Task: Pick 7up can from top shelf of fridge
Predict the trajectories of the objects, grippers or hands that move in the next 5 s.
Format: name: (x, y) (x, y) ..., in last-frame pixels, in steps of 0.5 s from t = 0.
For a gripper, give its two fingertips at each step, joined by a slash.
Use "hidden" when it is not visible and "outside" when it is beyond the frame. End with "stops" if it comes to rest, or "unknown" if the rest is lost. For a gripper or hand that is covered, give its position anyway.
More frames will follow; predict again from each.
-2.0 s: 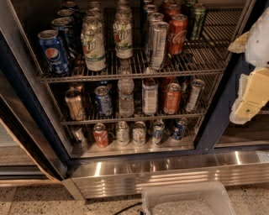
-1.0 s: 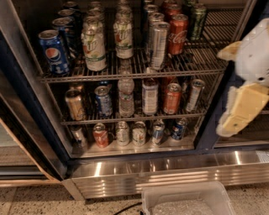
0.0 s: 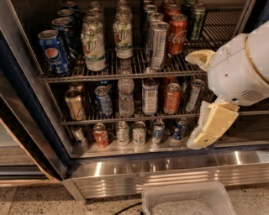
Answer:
robot gripper with yellow fingers: (186, 59)/(189, 146) (182, 55)/(174, 139) (179, 52)/(159, 131) (175, 53)/(151, 127) (171, 54)/(142, 123) (163, 54)/(129, 118) (148, 52)/(107, 113) (144, 49)/(100, 109) (140, 47)/(94, 105) (137, 45)/(88, 102) (136, 44)/(84, 100)

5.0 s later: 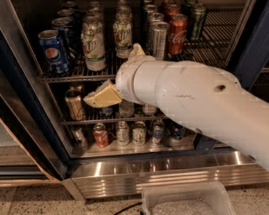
robot gripper with yellow fingers: (136, 44)/(84, 100) (129, 43)/(76, 95) (121, 42)/(68, 90) (125, 43)/(72, 90) (127, 43)/(77, 87) (126, 42)/(79, 83) (121, 36)/(71, 81) (115, 30)/(65, 75) (116, 26)/(66, 70) (122, 29)/(73, 68) (115, 30)/(71, 65)

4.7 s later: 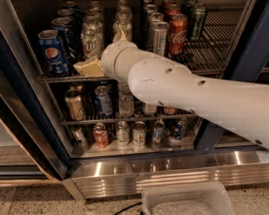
white and green 7up can: (94, 50) (94, 50) (94, 50) (94, 50) (94, 50) (91, 49) (89, 49) (88, 49) (87, 48) (86, 46) (86, 44)
robot gripper with yellow fingers: (121, 30)/(74, 66) (111, 30)/(69, 65) (106, 31)/(67, 64) (105, 33)/(70, 62) (105, 34)/(71, 61) (103, 36)/(76, 57) (101, 38)/(77, 55) (99, 38)/(76, 55) (98, 38)/(75, 53) (98, 37)/(74, 51) (98, 35)/(74, 48)

